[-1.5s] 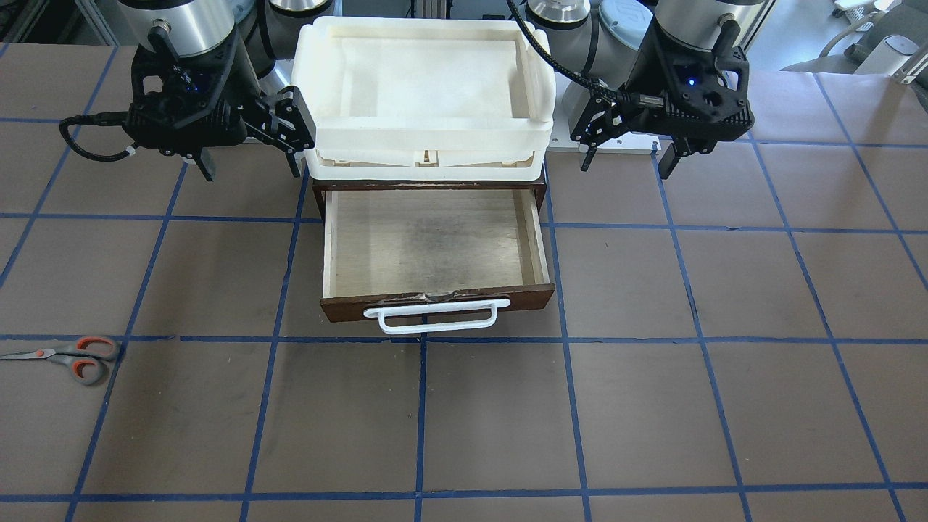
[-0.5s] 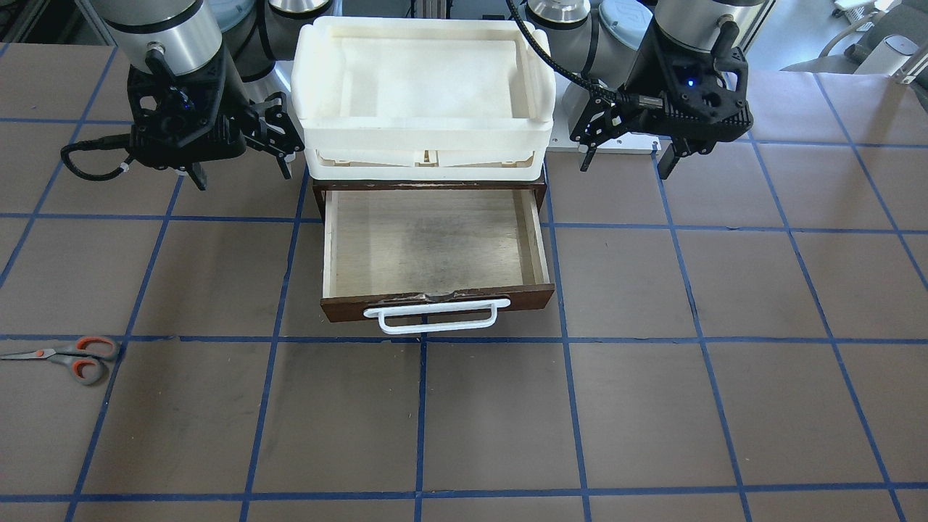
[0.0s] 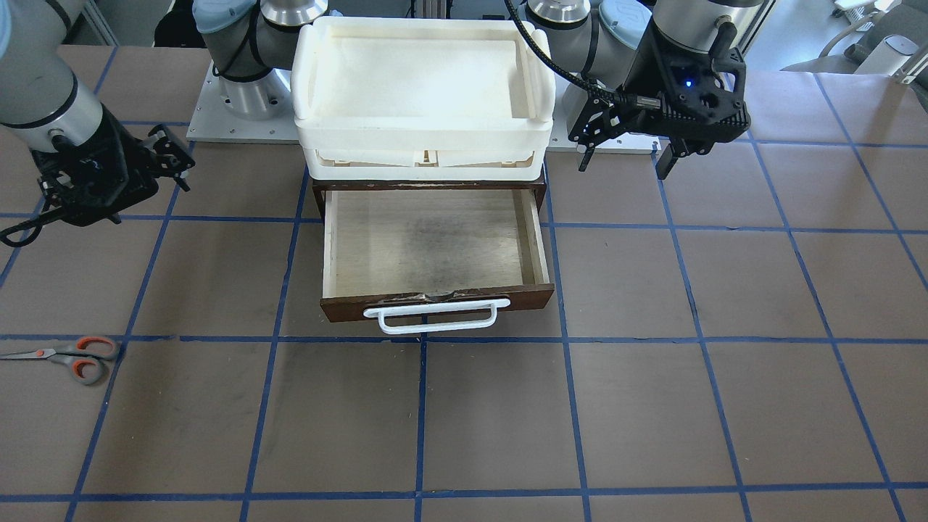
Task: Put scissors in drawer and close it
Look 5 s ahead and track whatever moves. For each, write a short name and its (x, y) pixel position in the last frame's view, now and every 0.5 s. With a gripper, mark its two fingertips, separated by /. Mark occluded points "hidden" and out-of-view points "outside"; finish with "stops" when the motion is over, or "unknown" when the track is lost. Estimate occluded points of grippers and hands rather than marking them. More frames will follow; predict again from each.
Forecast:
left gripper: (116, 222)/(187, 190) (84, 259)/(142, 221) (52, 297)/(97, 251) (38, 325)/(74, 276) (38, 345)/(70, 297) (40, 360)/(71, 313) (48, 365)/(78, 320) (51, 368)/(77, 327) (52, 369)/(73, 333) (50, 365)/(66, 337) (48, 359)/(58, 340)

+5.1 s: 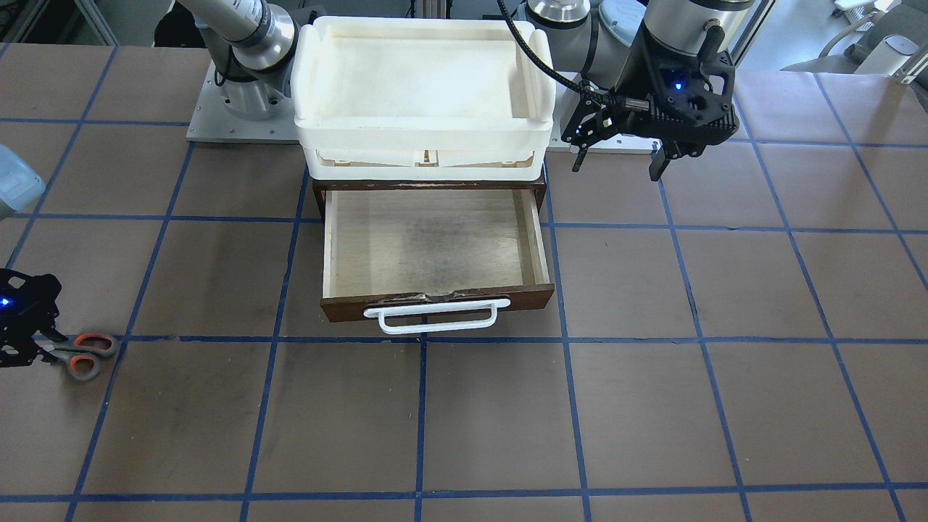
orange-handled scissors: (58, 352) (86, 325) (113, 298) (163, 272) (269, 248) (342, 241) (414, 234) (440, 235) (441, 234) (440, 237) (440, 246)
left gripper: (48, 358)/(57, 341) (71, 334)/(79, 317) (94, 311)/(101, 294) (140, 285)/(146, 270) (246, 260)/(249, 245) (328, 252)/(329, 238) (410, 244)/(409, 231) (441, 244)/(439, 231) (444, 243)/(443, 230) (445, 246)/(443, 233) (445, 255)/(442, 241)

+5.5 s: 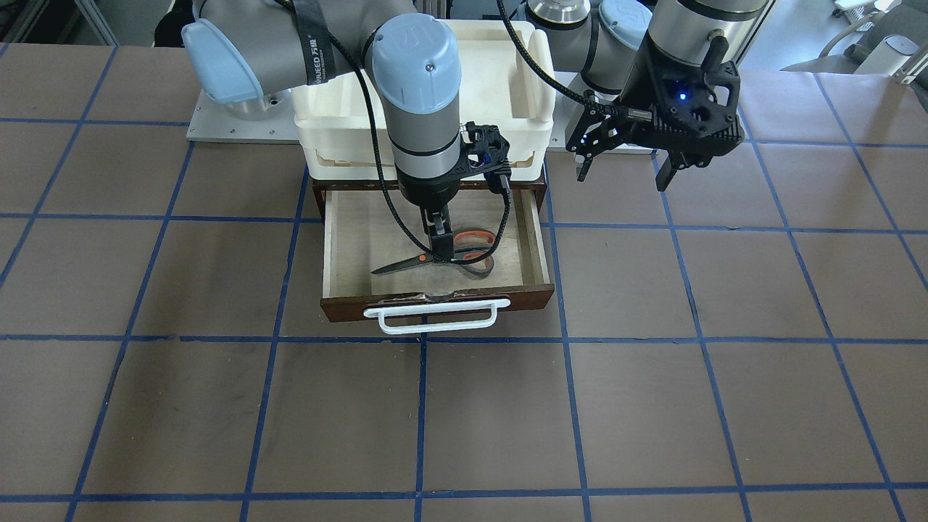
orange-handled scissors: (439, 255) (439, 255) (439, 255) (439, 255) (439, 255) (439, 255) (439, 254) (440, 247) (440, 240) (440, 234) (439, 228)
wooden drawer with white handle: (435, 252) (435, 252) (435, 252) (435, 252) (435, 252) (435, 252) (435, 251) (435, 243) (435, 236) (435, 229) (433, 223)
left gripper: (445, 262)/(441, 248) (350, 253)/(378, 230) (255, 244)/(316, 211) (194, 220)/(276, 197) (184, 189)/(270, 182) (197, 172)/(280, 167) stops
right gripper: (580, 180)/(660, 190) (544, 243)/(623, 252) (507, 306)/(587, 313) (472, 353)/(550, 359) (454, 365)/(530, 370) (456, 349)/(532, 354) (458, 332)/(533, 338) (463, 321)/(539, 326) (469, 309)/(544, 315) (473, 299)/(548, 304) (473, 292)/(548, 298)

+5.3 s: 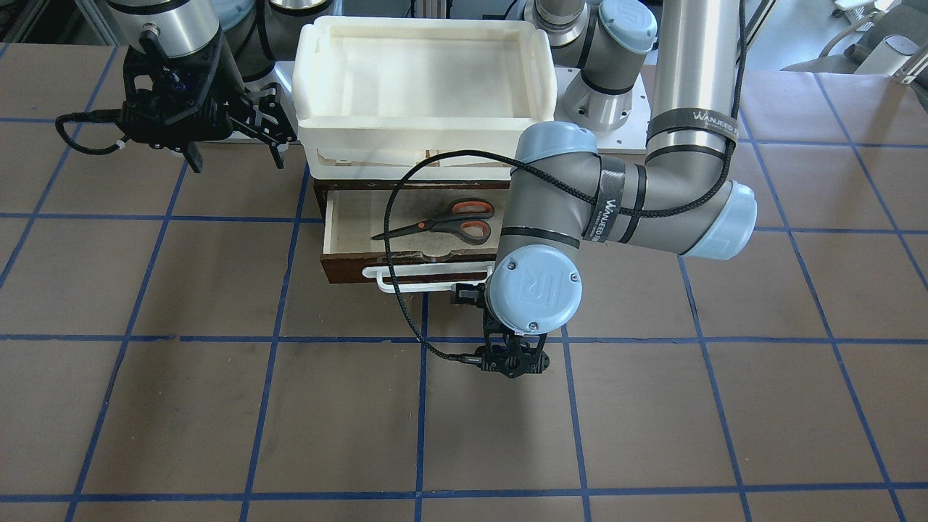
orange-handled scissors: (438, 225) (437, 222) (437, 220) (436, 219) (436, 219) (436, 217) (436, 212) (435, 207) (435, 202) stops
wooden drawer with white handle: (432, 219) (432, 217) (431, 214) (431, 213) (431, 212) (431, 210) (431, 205) (431, 200) (431, 196) stops
left gripper: (199, 173)/(281, 168) (199, 168)/(282, 164) (199, 164)/(282, 160) (199, 161)/(283, 157) (200, 158)/(284, 154) (200, 156)/(284, 152) (199, 154)/(283, 150) (198, 152)/(282, 148) stops
right gripper: (473, 287)/(548, 293) (459, 292)/(535, 298) (446, 298)/(521, 303) (434, 295)/(509, 301) (423, 284)/(497, 291) (416, 275)/(490, 282) (416, 267)/(491, 274) (416, 260)/(491, 266) (417, 253)/(492, 259) (419, 248)/(494, 254) (421, 243)/(495, 248)

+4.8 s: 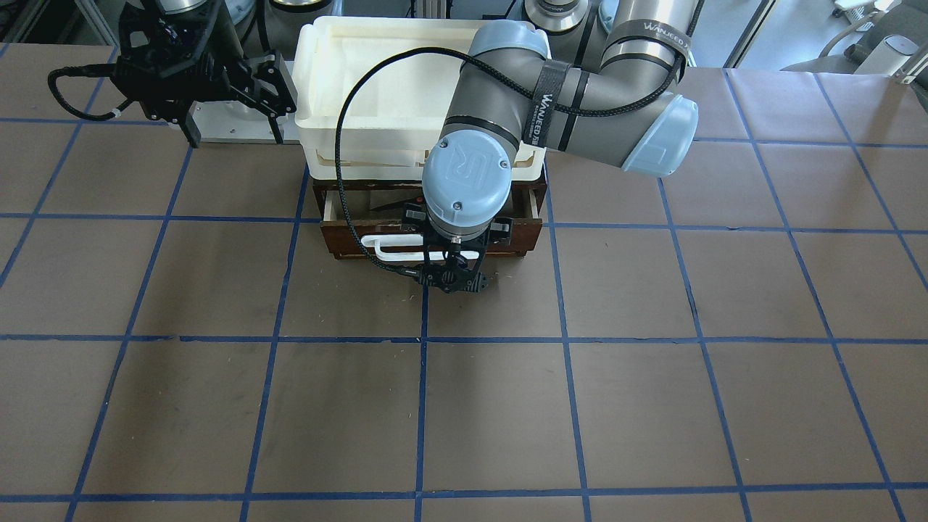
wooden drawer with white handle: (431, 193) (430, 189) (429, 185) (429, 181) stops
right gripper: (420, 245)/(494, 251) (423, 239)/(497, 244) (425, 233)/(499, 238) (428, 228)/(501, 232) (430, 224)/(504, 228) (429, 226)/(504, 231) (427, 231)/(502, 238) (427, 241)/(502, 248) (430, 256)/(504, 262) (431, 251)/(505, 257) (432, 243)/(508, 250)

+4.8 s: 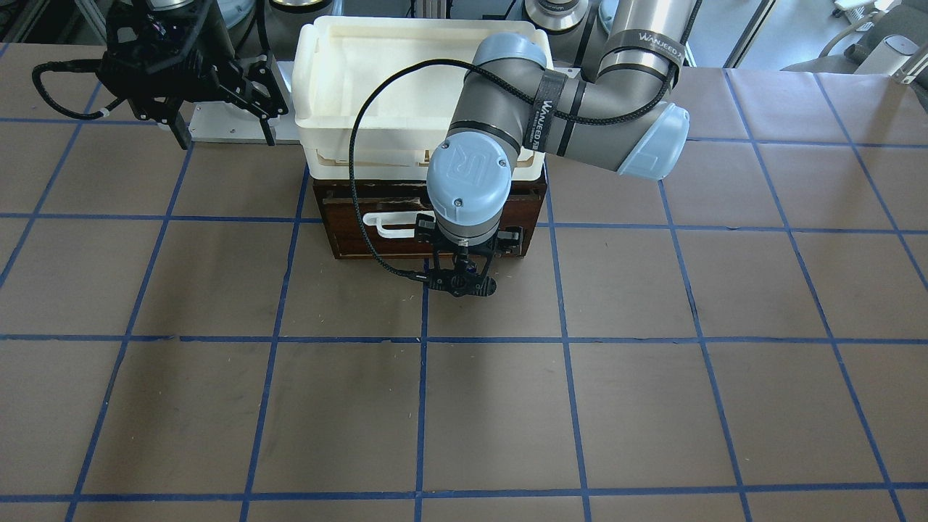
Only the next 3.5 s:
right gripper: (431, 245)/(506, 251) (435, 241)/(510, 248) (439, 237)/(514, 244) (497, 236)/(577, 244) (545, 224)/(627, 231) (561, 200)/(641, 202) (578, 175)/(655, 173) (587, 161)/(663, 157)

